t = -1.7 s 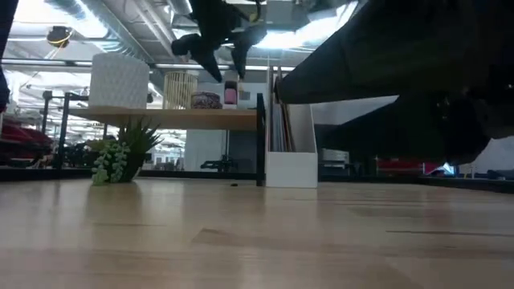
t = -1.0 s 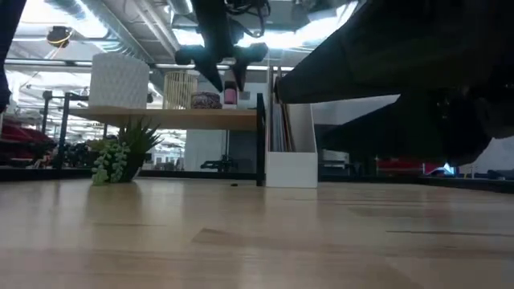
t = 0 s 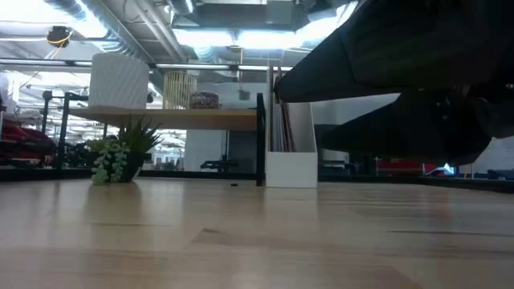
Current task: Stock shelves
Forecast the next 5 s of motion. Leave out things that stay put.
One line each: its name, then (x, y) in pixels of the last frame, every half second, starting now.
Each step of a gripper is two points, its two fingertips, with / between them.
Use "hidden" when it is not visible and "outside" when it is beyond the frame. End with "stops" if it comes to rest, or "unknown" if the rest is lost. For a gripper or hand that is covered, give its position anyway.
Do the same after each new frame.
left gripper: outside outside outside outside outside outside outside outside (95, 24)/(108, 18) (58, 14)/(66, 8) (57, 15)/(65, 10)
right gripper: (276, 90)/(318, 139) (273, 81)/(316, 137) (259, 53)/(306, 128) (210, 19)/(272, 111) (182, 6)/(252, 100) (180, 2)/(251, 95) (157, 8)/(227, 95) (141, 30)/(192, 82) (182, 29)/(207, 33) (212, 6)/(234, 0) (198, 55)/(204, 62)

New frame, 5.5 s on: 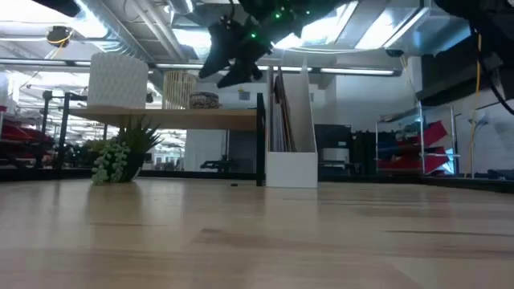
purple floral ceramic pot: (205, 101) (205, 101) (205, 101) hidden (199, 100) (188, 69) (142, 90) (32, 169) (9, 183) (20, 192) (13, 192)
brown folders and papers: (281, 122) (281, 122) (281, 122) (288, 122) (292, 122) stops
left gripper: (72, 16)/(80, 10) (75, 17)/(82, 11) (78, 18)/(85, 12) (78, 18)/(86, 12) (79, 18)/(86, 12) (75, 20)/(82, 14) (61, 10)/(68, 4) outside (34, 55)/(46, 48) (113, 112)/(125, 105) (61, 150)/(77, 141)
right gripper: (199, 77)/(218, 87) (199, 89)/(212, 97) (199, 101)/(206, 107) (192, 104)/(204, 107) (188, 105)/(202, 108) (183, 74)/(197, 81) (179, 61)/(187, 70) (178, 119)/(184, 128) (150, 99)/(157, 112) outside (275, 21)/(284, 31)

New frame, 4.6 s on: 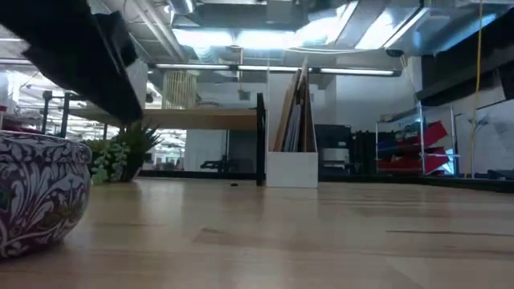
purple floral ceramic pot: (22, 194) (11, 191) hidden hidden hidden hidden hidden hidden hidden hidden hidden
small white patterned pot: (209, 107) (209, 107) (209, 107) (209, 107) (209, 107) (209, 107) (209, 107) (209, 107) (203, 103) (196, 103) (202, 100)
left gripper: (128, 123)/(141, 116) (44, 157)/(61, 147) (10, 185)/(28, 181) outside outside (59, 69)/(67, 62) stops
right gripper: outside (275, 21)/(284, 31) (277, 26)/(284, 35) (271, 18)/(281, 28) outside (197, 22)/(207, 27) (201, 100)/(205, 103) (204, 103)/(207, 106) (197, 100)/(200, 104) (190, 104)/(194, 108) (193, 102)/(198, 105)

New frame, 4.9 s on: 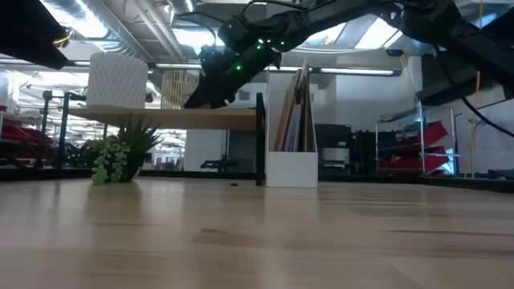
small white patterned pot: (195, 103) (229, 87) (263, 71) (262, 95) hidden hidden (6, 173) stops
left gripper: (59, 69)/(67, 62) outside outside outside outside outside outside outside outside outside (147, 35)/(158, 31)
right gripper: (184, 105)/(189, 108) (227, 88)/(235, 92) (271, 70)/(281, 76) (269, 98)/(279, 104) (0, 114)/(0, 123) (0, 149)/(0, 157) (31, 146)/(38, 155) (209, 137)/(221, 154) (296, 113)/(311, 117) (350, 79)/(331, 107) (337, 93)/(324, 115)

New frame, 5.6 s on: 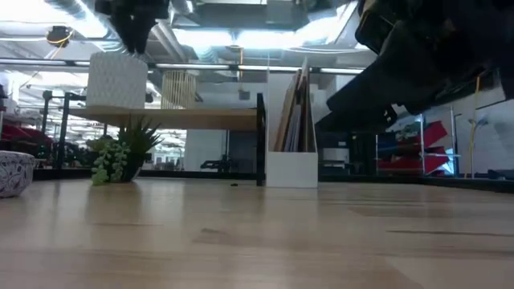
large white textured planter: (119, 82) (118, 81) (119, 72) (178, 58) (348, 70) (447, 105) (465, 119) (475, 137) (475, 145) stops
left gripper: (132, 54)/(141, 54) (127, 60)/(136, 63) (131, 60)/(135, 63) (192, 32)/(197, 34) (350, 16)/(356, 14) (452, 68)/(459, 64) (483, 80)/(490, 76) (487, 94)/(507, 88) outside outside (195, 25)/(206, 27)
right gripper: (328, 104)/(316, 127) (329, 104)/(316, 127) (333, 77)/(315, 109) (342, 20)/(313, 68) outside outside outside outside outside outside (398, 0)/(401, 2)

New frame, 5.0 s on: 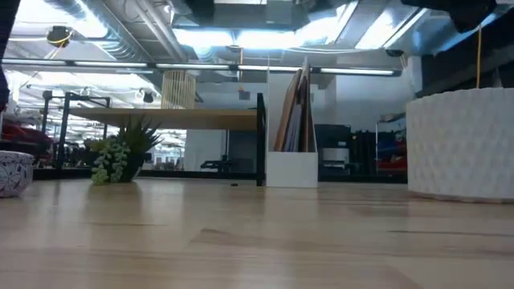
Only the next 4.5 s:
gold wire holder: (178, 91) (178, 91) (178, 91) (177, 91) (184, 61) hidden hidden hidden hidden hidden
left gripper: (195, 25)/(206, 27) (189, 67)/(199, 67) (192, 80)/(202, 82) (186, 94)/(190, 96) (192, 52)/(196, 54) outside outside outside outside outside

